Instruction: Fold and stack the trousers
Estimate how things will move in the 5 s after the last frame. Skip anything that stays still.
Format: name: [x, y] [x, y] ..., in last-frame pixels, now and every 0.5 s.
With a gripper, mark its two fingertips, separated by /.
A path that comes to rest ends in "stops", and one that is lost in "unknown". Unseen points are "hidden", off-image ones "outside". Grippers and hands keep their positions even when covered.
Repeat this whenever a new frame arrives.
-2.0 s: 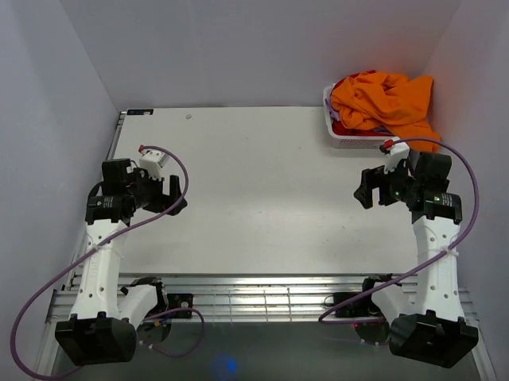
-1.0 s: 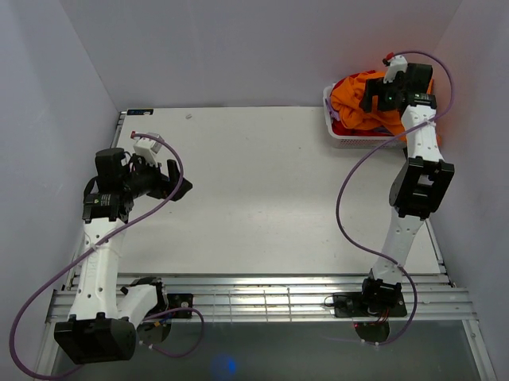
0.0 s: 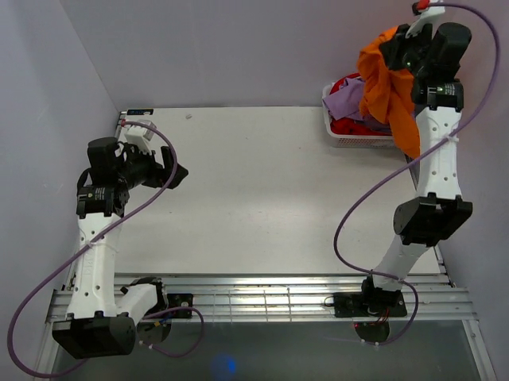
orange trousers: [393, 87] [304, 106] [255, 189] [255, 188] [256, 188] [259, 189] [261, 188] [246, 190] [253, 190] [257, 191] [259, 190]
robot's left gripper: [163, 166]/[187, 171] [159, 158]/[184, 160] [162, 165]/[186, 170] [171, 177]/[190, 186] [202, 179]/[215, 188] [218, 205]/[228, 208] [216, 197]/[216, 197] [174, 177]/[174, 177] [168, 184]/[177, 186] [159, 175]/[173, 178] [157, 172]/[174, 171]
robot's right gripper: [381, 44]/[383, 44] [336, 4]/[339, 2] [279, 152]/[293, 147] [311, 166]/[332, 159] [301, 216]/[316, 216] [299, 208]/[299, 208] [306, 205]/[307, 205] [323, 212]/[324, 211] [337, 199]/[337, 198] [329, 174]/[348, 159] [265, 246]/[271, 223]

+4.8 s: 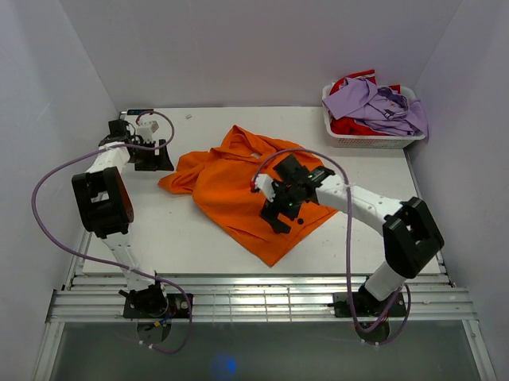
orange trousers: [257, 191] [262, 186] [275, 185] [285, 190] [286, 195] [289, 196] [290, 196] [290, 195] [289, 195] stops
robot's left gripper: [156, 169]/[173, 169] [162, 177]/[177, 176] [173, 177]/[173, 177] [141, 157]/[141, 157] [119, 129]/[122, 129] [137, 169]/[155, 177] [156, 179]/[162, 181] [139, 106]/[146, 110] [160, 161]/[173, 171] [171, 173]/[180, 185] [171, 190]/[171, 190]
robot's right gripper: [275, 230]/[283, 209] [263, 251]/[266, 238] [317, 237]/[317, 236] [365, 238]/[365, 236] [379, 243]/[379, 241] [378, 241]/[378, 240] stops

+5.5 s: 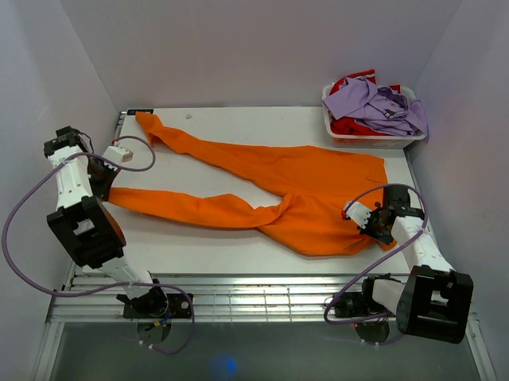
orange trousers: [282, 195] [278, 195] [278, 195] [277, 197] [277, 197] [277, 197] [277, 197] [271, 200] [266, 206] stops
robot's left gripper: [107, 198]/[107, 198] [123, 185]/[123, 185] [117, 174]/[134, 176] [113, 189]/[127, 199] [72, 161]/[94, 164] [103, 193]/[117, 198] [123, 200]/[135, 213] [121, 223]/[121, 223] [103, 220]/[114, 240] [115, 182]/[131, 198] [141, 152]/[159, 158]
robot's right gripper: [380, 237]/[380, 236] [385, 237]/[386, 236] [387, 237]/[388, 236] [387, 238]/[387, 237] [387, 238]/[387, 237] [385, 240]/[385, 239] [384, 240]/[385, 239] [385, 241]/[385, 240] [386, 245]/[387, 244] [378, 232]/[388, 207] [363, 191]/[377, 179]

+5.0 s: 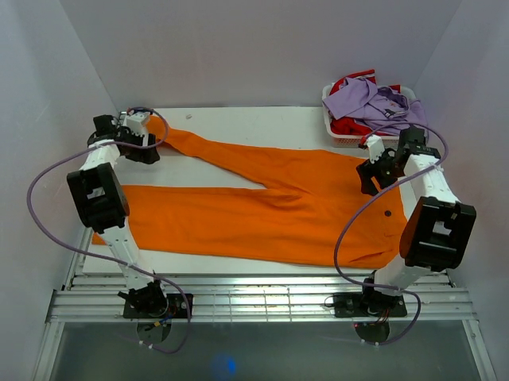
orange trousers: [269, 209] [271, 209] [274, 210] [267, 209] [263, 210] [260, 213] [258, 216] [256, 219] stops
robot's left gripper: [141, 152]/[159, 158] [158, 143]/[163, 146] [143, 125]/[143, 125] [124, 165]/[128, 180] [106, 127]/[119, 142] [157, 156]/[167, 162] [149, 164]/[158, 167] [123, 168]/[140, 176] [122, 143]/[138, 153] [120, 139]/[134, 152] [126, 145]/[137, 160]
robot's right gripper: [363, 191]/[377, 179] [372, 191]/[381, 187] [392, 195]/[398, 193] [395, 203]/[403, 200] [389, 187]/[401, 181] [370, 192]/[377, 187] [359, 195]/[365, 189] [354, 200]/[363, 187] [374, 170]/[384, 156] [379, 183]/[382, 176] [381, 181]/[381, 181]

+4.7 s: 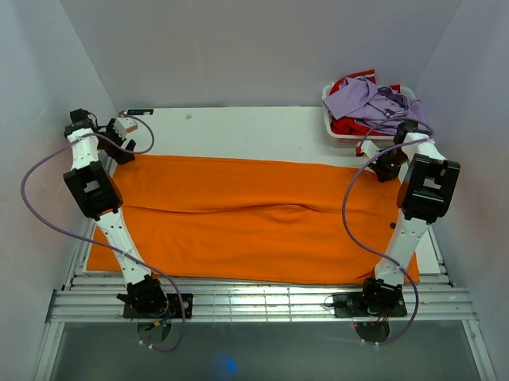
orange trousers: [254, 221] [254, 221] [256, 223] [255, 223] [255, 223] [255, 223] [256, 214] [257, 224] [258, 235] [262, 230] [262, 217]
robot's left gripper: [124, 144]/[135, 158] [129, 149]/[136, 160] [139, 173]/[143, 179] [125, 151]/[134, 166] [132, 151]/[143, 163] [141, 165]/[141, 165] [125, 150]/[125, 150] [99, 177]/[99, 177] [110, 252]/[110, 252] [125, 227]/[125, 227] [105, 200]/[115, 215]
robot's right gripper: [381, 181]/[381, 180] [381, 181]/[381, 181] [385, 180]/[385, 179] [385, 182]/[385, 181] [385, 182]/[385, 182] [386, 180]/[386, 180] [393, 160]/[393, 159] [409, 186]/[409, 186] [401, 251]/[401, 250] [399, 241]/[399, 240] [403, 229]/[404, 229]

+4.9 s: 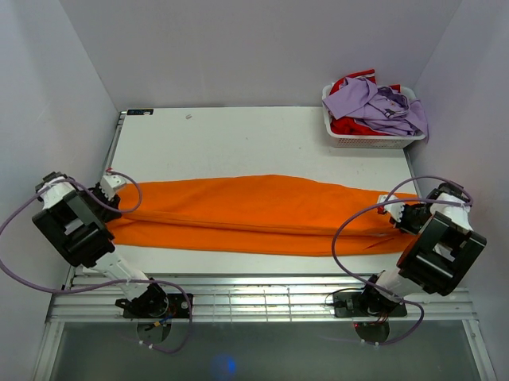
orange trousers: [262, 217] [262, 217] [262, 217] [262, 217] [262, 217] [263, 223] [264, 227] [264, 226] [264, 222] [264, 218] [264, 217]
robot's left gripper: [115, 207]/[121, 215] [105, 199]/[114, 221] [107, 197]/[113, 217] [116, 219]/[118, 230] [109, 209]/[109, 209] [107, 243]/[107, 243] [84, 217]/[97, 237] [117, 196]/[130, 216] [141, 219]/[149, 222] [210, 176]/[215, 194] [245, 236]/[247, 245]
robot's right gripper: [402, 230]/[402, 230] [404, 229]/[404, 229] [405, 231]/[405, 230] [405, 230]/[406, 229] [413, 210]/[414, 210] [406, 239]/[407, 238] [420, 231]/[428, 206] [382, 216]/[387, 196] [363, 232]/[368, 220] [348, 195]/[355, 183] [321, 240]/[322, 228]

